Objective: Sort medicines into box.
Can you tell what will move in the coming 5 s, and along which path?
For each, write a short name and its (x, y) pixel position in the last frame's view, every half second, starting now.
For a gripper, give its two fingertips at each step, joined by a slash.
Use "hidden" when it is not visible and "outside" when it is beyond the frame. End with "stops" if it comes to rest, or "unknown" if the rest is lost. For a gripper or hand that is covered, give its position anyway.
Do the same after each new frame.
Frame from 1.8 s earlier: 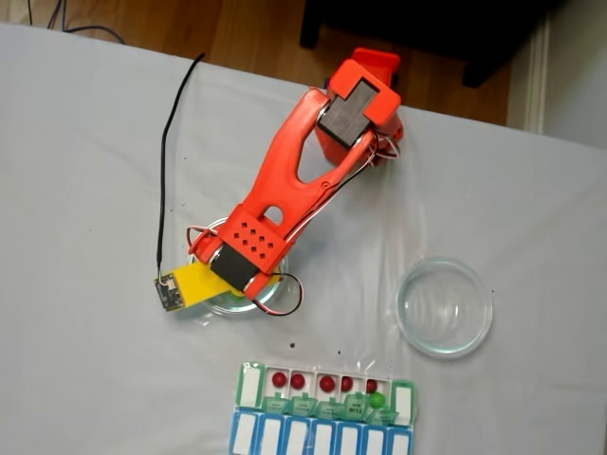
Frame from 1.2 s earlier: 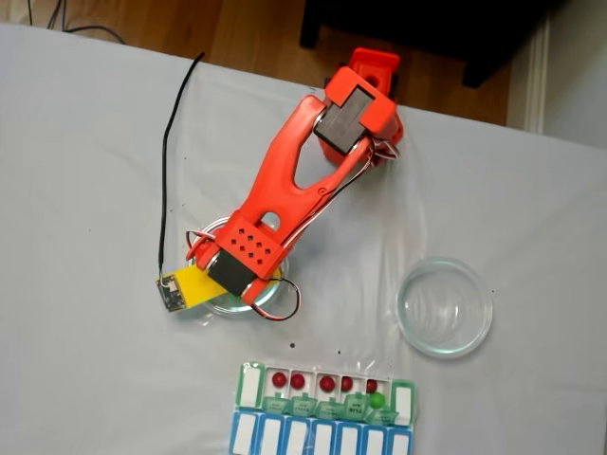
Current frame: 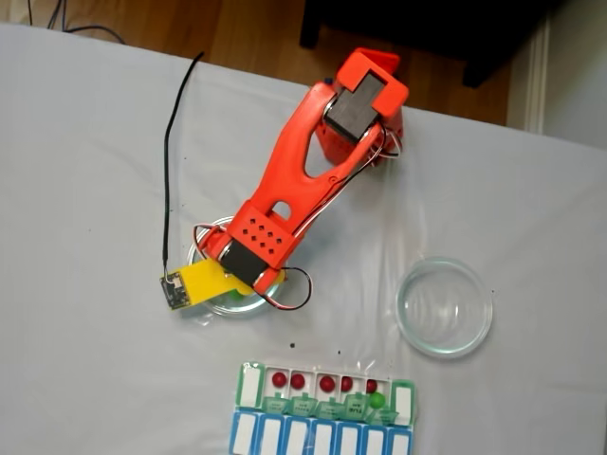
red robot gripper: (252, 266)/(246, 252) (252, 278)/(248, 263) (289, 315)/(285, 300) (319, 352)/(316, 336) (344, 382)/(341, 367) (347, 389)/(345, 374) (350, 396)/(348, 381) (352, 402)/(351, 386) (355, 402)/(353, 384) (334, 392)/(331, 373) (306, 379)/(303, 360)

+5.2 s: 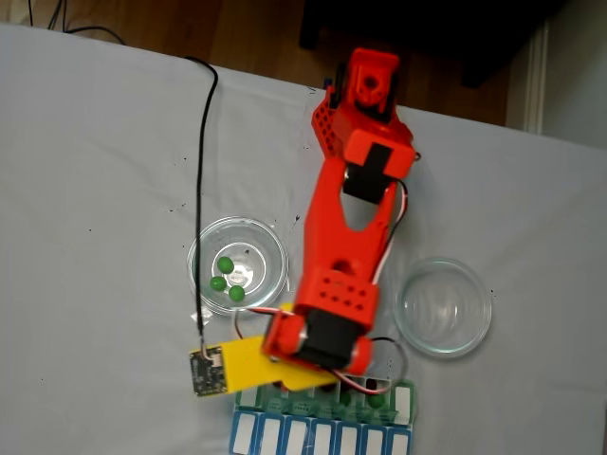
red robot gripper: (295, 373)/(292, 355) (239, 297)/(235, 279) (235, 278)/(233, 260) (237, 287)/(238, 268) (234, 295)/(237, 275) (233, 298)/(236, 277) (232, 300)/(236, 279) (235, 299)/(238, 279) stops

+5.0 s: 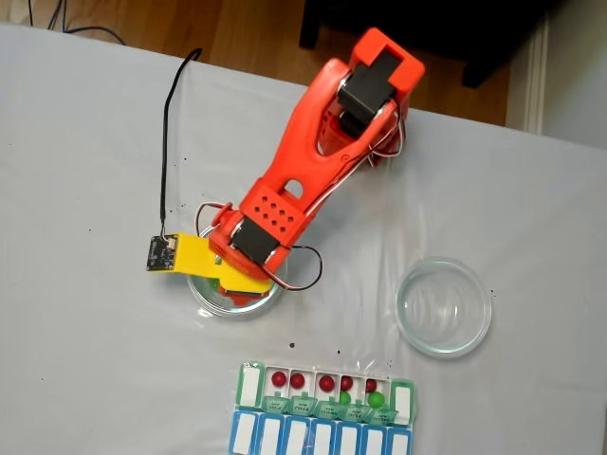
red robot gripper: (239, 299)/(241, 282) (237, 298)/(239, 282) (235, 297)/(237, 282) (237, 297)/(238, 281) (246, 296)/(246, 280) (240, 295)/(239, 276) (232, 296)/(232, 275) (226, 292)/(228, 270) (222, 291)/(224, 270) (225, 293)/(227, 271) (230, 291)/(231, 271)

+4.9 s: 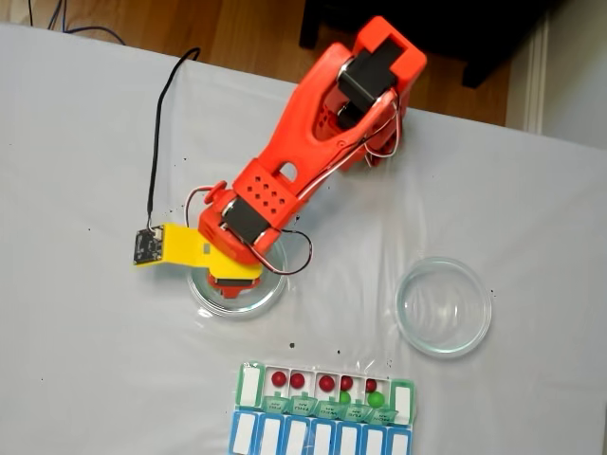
red robot gripper: (230, 291)/(230, 271) (232, 289)/(232, 272) (235, 287)/(235, 271) (237, 285)/(238, 269) (239, 283)/(240, 268) (241, 277)/(241, 262) (259, 280)/(260, 264) (280, 308)/(281, 292) (301, 341)/(300, 326) (322, 375)/(320, 360) (325, 390)/(324, 375)

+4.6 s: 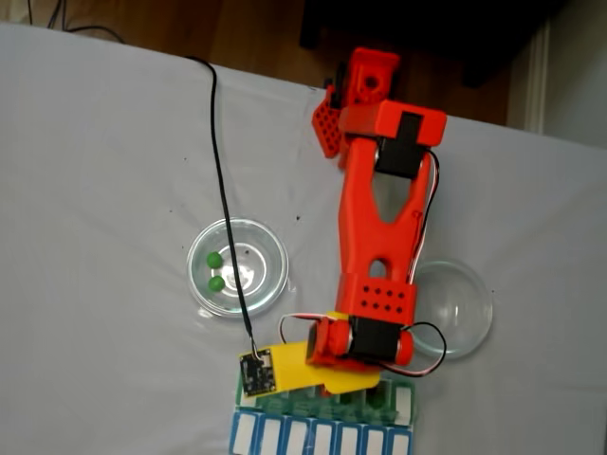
red robot gripper: (327, 384)/(325, 369) (325, 392)/(324, 377) (322, 401)/(322, 386) (322, 402)/(321, 387) (324, 401)/(323, 385) (326, 403)/(323, 384) (319, 394)/(317, 374) (292, 357)/(292, 338) (265, 320)/(267, 301) (229, 296)/(237, 279) (211, 285)/(223, 270)

